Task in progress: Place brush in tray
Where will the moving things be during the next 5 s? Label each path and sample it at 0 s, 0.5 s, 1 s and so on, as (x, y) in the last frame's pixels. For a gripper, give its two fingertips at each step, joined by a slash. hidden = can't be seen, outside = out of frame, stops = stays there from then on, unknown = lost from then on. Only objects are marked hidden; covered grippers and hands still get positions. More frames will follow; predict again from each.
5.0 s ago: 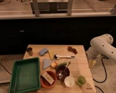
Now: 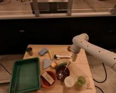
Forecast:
robot's right gripper: (73, 61)/(70, 50) (73, 60)/(69, 50) (72, 60)/(68, 50) (71, 60)/(67, 50) (70, 61)/(66, 51) (69, 62)/(66, 52) (69, 62)/(65, 53) (69, 62)/(65, 53) (69, 63)/(65, 54) stops

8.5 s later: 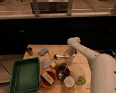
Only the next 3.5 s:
robot's right gripper: (70, 63)/(65, 54) (70, 62)/(65, 54) (71, 62)/(65, 55) (71, 62)/(65, 54) (71, 62)/(65, 54) (70, 62)/(65, 56) (67, 59)/(66, 58) (68, 58)/(67, 57)

